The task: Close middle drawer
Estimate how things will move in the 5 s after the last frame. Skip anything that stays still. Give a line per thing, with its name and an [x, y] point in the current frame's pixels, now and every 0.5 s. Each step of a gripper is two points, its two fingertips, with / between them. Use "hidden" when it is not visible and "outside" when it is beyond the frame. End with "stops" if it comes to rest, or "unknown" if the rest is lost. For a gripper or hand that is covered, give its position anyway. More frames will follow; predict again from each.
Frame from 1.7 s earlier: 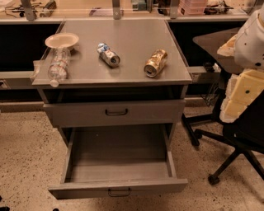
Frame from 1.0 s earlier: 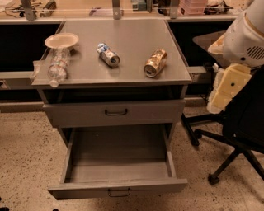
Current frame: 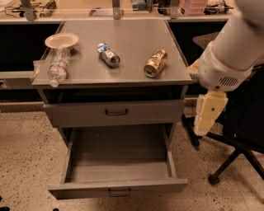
robot gripper: [187, 70]/[200, 133] [183, 93]/[201, 154] [173, 112]/[195, 171] [154, 138]/[178, 195] [140, 155]/[162, 209] [133, 159]/[153, 209] [135, 166]/[145, 203] [141, 176]/[143, 191] [145, 180]/[146, 185] [144, 185]/[145, 189] [144, 186]/[145, 190]

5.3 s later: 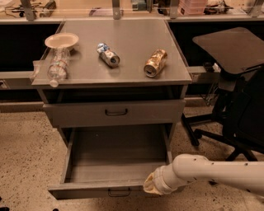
grey drawer with black handle: [118, 159] [118, 159] [118, 159] [118, 159] [118, 159] [118, 159] [118, 157] [118, 155] [118, 155] [118, 154] [119, 152]
robot gripper: [144, 187]/[145, 190] [142, 187]/[143, 191] [139, 190]/[141, 194] [138, 193]/[140, 197] [138, 193]/[140, 197] [139, 190]/[140, 194] [140, 186]/[141, 190] [140, 183]/[141, 187] stops

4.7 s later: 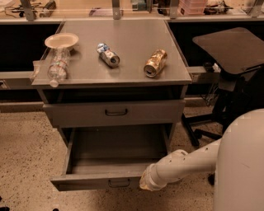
grey drawer with black handle: [118, 153] [119, 151] [119, 150] [118, 149] [118, 149] [118, 149] [119, 148] [118, 147] [118, 146] [118, 145] [118, 143]
robot gripper: [140, 183]/[141, 187] [139, 182]/[140, 186] [139, 180]/[140, 184] [138, 178]/[140, 183] [139, 178]/[140, 182] [139, 178]/[140, 182] [139, 177]/[139, 181] [138, 176]/[139, 180] [137, 175]/[138, 179] stops

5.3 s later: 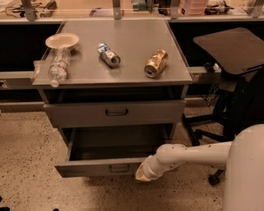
grey drawer with black handle: [118, 143] [118, 143] [118, 143] [118, 138] [118, 138] [118, 138] [118, 138] [118, 138] [118, 138] [118, 136] [118, 131]
robot gripper: [136, 175]/[137, 178] [136, 174]/[137, 180] [136, 170]/[137, 185] [138, 161]/[140, 197] [137, 163]/[138, 187] [136, 165]/[137, 175] [137, 167]/[137, 170] [135, 167]/[136, 170] [135, 166]/[136, 171] [136, 162]/[137, 175] [137, 153]/[139, 188]

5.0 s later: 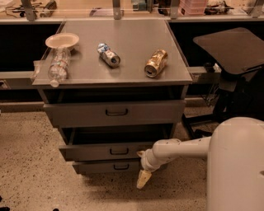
robot gripper: [137, 153]/[139, 188] [138, 153]/[139, 183] [136, 157]/[137, 173] [136, 159]/[136, 163] [136, 157]/[136, 160] [136, 156]/[136, 162] [135, 155]/[135, 164] [137, 150]/[137, 175] [136, 152]/[136, 168] [137, 154]/[137, 160] [136, 155]/[137, 157]

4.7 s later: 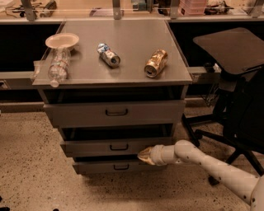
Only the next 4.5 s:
robot gripper: [138, 155]/[138, 157] [135, 156]/[136, 158] [132, 156]/[132, 158] [129, 157]/[129, 159] [128, 157]/[129, 159] [129, 156]/[129, 159] [129, 155]/[130, 158] [130, 154]/[130, 157] stops

